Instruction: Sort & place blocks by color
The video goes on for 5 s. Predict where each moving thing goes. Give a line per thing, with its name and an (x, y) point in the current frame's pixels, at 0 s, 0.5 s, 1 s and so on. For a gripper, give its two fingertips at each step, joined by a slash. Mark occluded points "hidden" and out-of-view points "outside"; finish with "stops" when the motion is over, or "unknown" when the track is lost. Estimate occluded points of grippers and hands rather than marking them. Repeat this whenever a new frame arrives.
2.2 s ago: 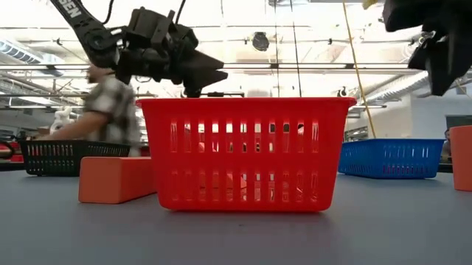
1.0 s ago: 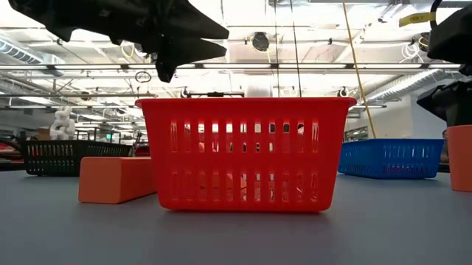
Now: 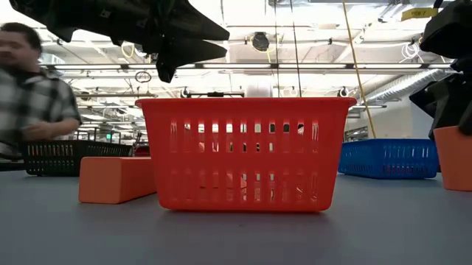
red cylinder block: (456, 158) (419, 79) (332, 38) (271, 65) hidden hidden hidden hidden hidden hidden hidden
red rectangular block: (124, 179) (124, 179) (124, 179) (124, 179) (124, 179) (124, 179) (124, 179) (124, 179) (124, 179) (126, 178) (132, 159)
robot's left gripper: (227, 49)/(229, 34) (227, 49)/(229, 34) (228, 55)/(232, 40) (224, 68)/(228, 54) (208, 74)/(208, 54) (139, 65)/(137, 43) (117, 116)/(91, 119) (127, 132)/(71, 139) (155, 140)/(111, 152) (160, 180)/(112, 198) (163, 180)/(115, 199)
robot's right gripper: (464, 136)/(442, 141) (440, 16)/(412, 36) (338, 1)/(321, 19) (281, 33)/(269, 51) (288, 28)/(260, 63) (294, 44)/(265, 74) (295, 47)/(266, 77) (299, 57)/(269, 84) (299, 57)/(269, 84) (302, 65)/(271, 89) (305, 72)/(274, 94)

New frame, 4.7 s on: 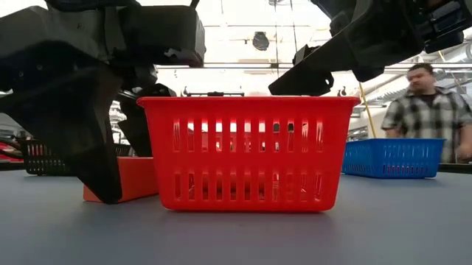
red rectangular block: (127, 178) (136, 146) (144, 115) (164, 99) (193, 105) hidden hidden hidden hidden hidden hidden
robot's left gripper: (164, 180)/(117, 199) (153, 183)/(113, 198) (132, 179)/(96, 190) (186, 90)/(171, 70) (217, 78)/(213, 37) (63, 112)/(28, 108) outside outside outside outside outside
robot's right gripper: (302, 66)/(272, 91) (305, 73)/(274, 95) (305, 73)/(274, 95) (324, 20)/(291, 54) outside/(320, 38) (360, 12)/(322, 48) (360, 11)/(322, 48) (358, 7)/(320, 45) stops

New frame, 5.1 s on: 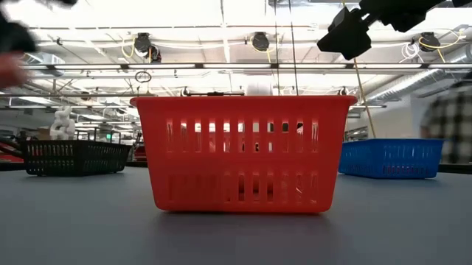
flat red block: (6, 71) (83, 65) (160, 59) (237, 54) hidden hidden hidden hidden hidden hidden hidden
robot's left gripper: outside (148, 48)/(144, 35) (211, 40)/(213, 25) (238, 65)/(243, 53) (264, 68)/(276, 38) (285, 53)/(307, 10) outside outside outside outside outside
robot's right gripper: (359, 7)/(321, 45) (365, 32)/(327, 62) (399, 72)/(363, 95) (402, 63)/(367, 87) (398, 58)/(365, 84) (398, 57)/(364, 84) (394, 49)/(360, 78) stops

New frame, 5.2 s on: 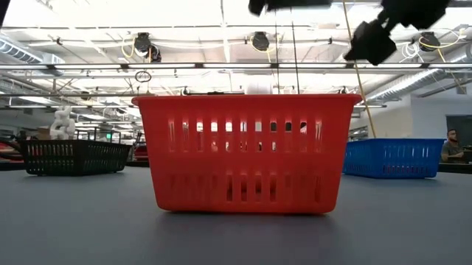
robot's left gripper: outside (267, 42)/(275, 34) (265, 35)/(274, 28) (264, 46)/(273, 38) (260, 7)/outside (248, 25)/(255, 16) (251, 29)/(261, 20) (249, 31)/(257, 24) stops
robot's right gripper: (378, 19)/(348, 58) (391, 34)/(357, 76) (464, 134)/(437, 171) (447, 84)/(415, 138) (396, 38)/(362, 86) (391, 46)/(369, 74) outside outside outside outside outside

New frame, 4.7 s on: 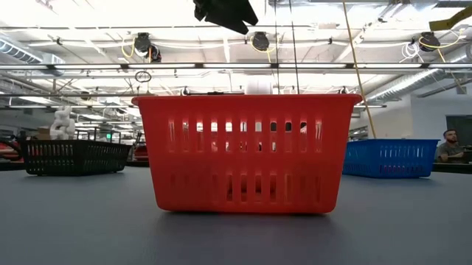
green block: hidden hidden hidden (459, 71) hidden hidden (308, 9) (309, 27) (308, 33) (307, 31) (306, 29)
robot's left gripper: (248, 32)/(257, 24) (248, 32)/(257, 24) (248, 31)/(257, 23) (250, 30)/(259, 21) (250, 30)/(259, 21) (243, 26)/(252, 25) (247, 29)/(253, 39) (259, 59)/(261, 78) (294, 32)/(299, 49) (295, 29)/(302, 45) (305, 2)/(314, 19)
robot's right gripper: outside outside outside outside (383, 16)/(379, 38) outside (297, 5)/(296, 15) (301, 31)/(301, 38) (302, 26)/(301, 35) (304, 18)/(302, 30) (297, 23)/(296, 34)

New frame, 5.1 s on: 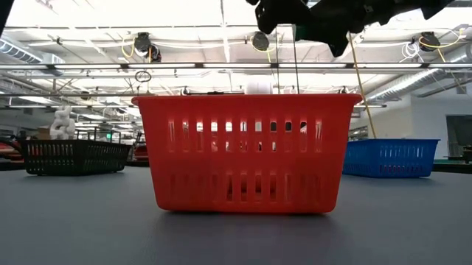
green block: (306, 29) (301, 21) (296, 15) (295, 14) (293, 12) (288, 12) (281, 13) hidden hidden hidden hidden
robot's left gripper: (306, 1)/(314, 19) (305, 4)/(312, 22) (305, 2)/(313, 20) (307, 1)/(312, 14) (308, 1)/(314, 13) (304, 11)/(308, 23) (290, 13)/(293, 27) (268, 27)/(274, 40) (237, 58)/(241, 70) (181, 72)/(188, 79) (120, 79)/(128, 88)
robot's right gripper: (297, 22)/(295, 33) (300, 3)/(296, 17) (300, 2)/(296, 17) (301, 3)/(296, 17) outside/(295, 18) outside/(296, 15) (304, 2)/(296, 25) (304, 6)/(296, 27) (304, 8)/(297, 29) (304, 14)/(297, 34) (304, 15)/(298, 35)

